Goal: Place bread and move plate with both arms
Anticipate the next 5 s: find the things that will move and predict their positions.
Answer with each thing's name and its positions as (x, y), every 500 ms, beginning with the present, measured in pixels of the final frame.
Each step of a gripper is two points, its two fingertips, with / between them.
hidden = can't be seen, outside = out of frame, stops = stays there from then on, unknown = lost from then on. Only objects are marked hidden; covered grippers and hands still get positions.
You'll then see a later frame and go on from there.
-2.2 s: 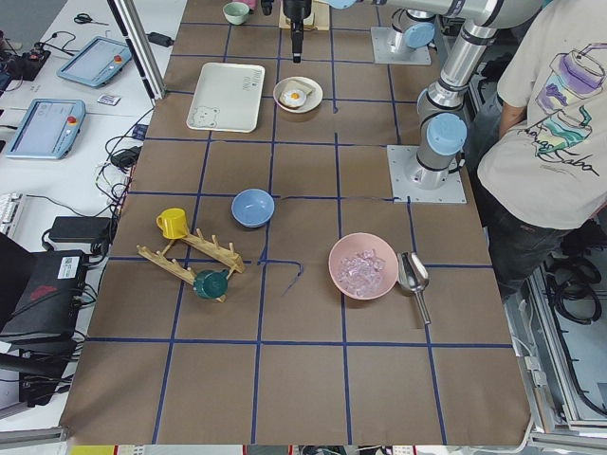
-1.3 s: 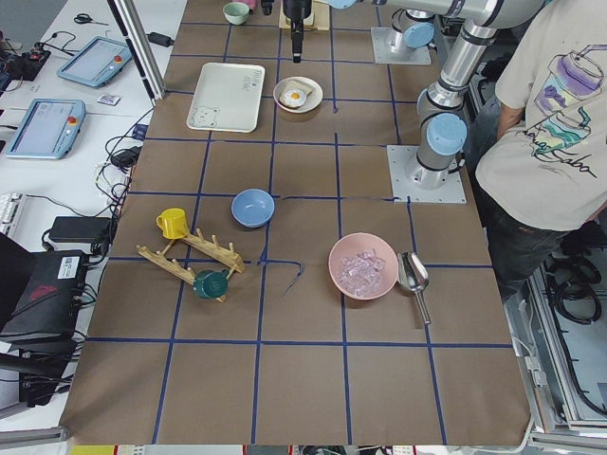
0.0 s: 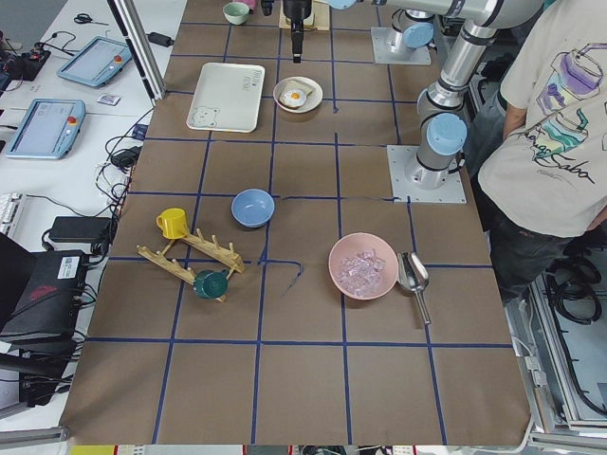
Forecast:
robot's right gripper: outside outside outside (300, 16)/outside (299, 27)/(301, 11) (299, 30)/(300, 15) (301, 30)/(302, 17) (302, 29)/(303, 19) (303, 27)/(303, 21) (303, 25)/(303, 23) (299, 21)/(300, 19)

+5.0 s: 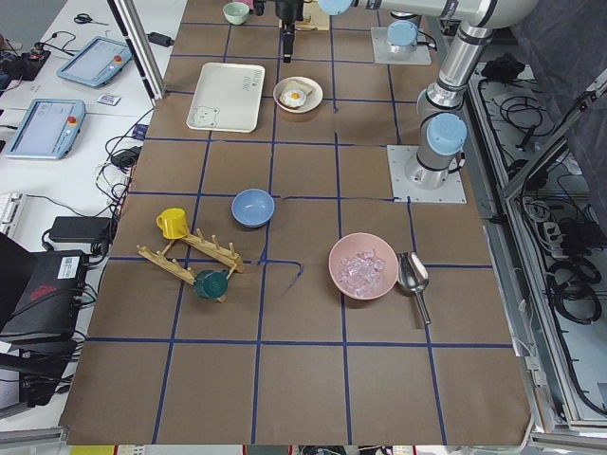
bread slice: (302, 26) (294, 34) (287, 44) (290, 66) (292, 76) (292, 81) (290, 86) stops
robot's left gripper: (287, 64)/(286, 44) (287, 64)/(286, 44) (287, 64)/(286, 44) (287, 64)/(286, 44) (287, 64)/(286, 44) (287, 64)/(286, 44) (287, 63)/(286, 44) (290, 72)/(288, 52) (298, 97)/(295, 76) (307, 118)/(305, 97) (308, 122)/(306, 104)
robot's right gripper: (299, 21)/(300, 19) (293, 19)/(293, 18) (293, 45)/(293, 44) (295, 70)/(296, 70) (297, 81)/(297, 80) (297, 84)/(297, 83) (297, 85)/(297, 84) (288, 78)/(292, 70) (278, 40)/(283, 27) outside outside

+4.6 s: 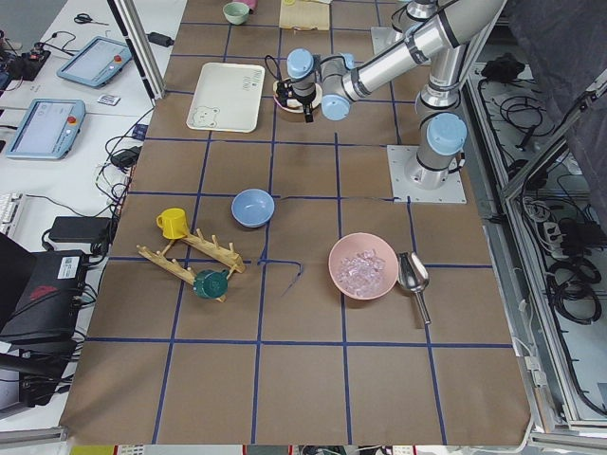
bread slice: (289, 89) (289, 89) (289, 89) (286, 83) (271, 76) (248, 71) hidden hidden hidden (222, 91) (222, 91)
cream plate with egg toast: (298, 95) (298, 95) (298, 94) (294, 88) (280, 81) (252, 78) (238, 87) (229, 94) stops
robot's left gripper: (309, 120)/(306, 99) (308, 121)/(305, 105) (305, 119)/(303, 109) (303, 113)/(303, 112) (291, 105)/(291, 104) (260, 100)/(259, 99) (238, 104)/(238, 103) (235, 112)/(234, 109) (236, 115)/(233, 100) (257, 91)/(252, 70) (292, 79)/(288, 60)

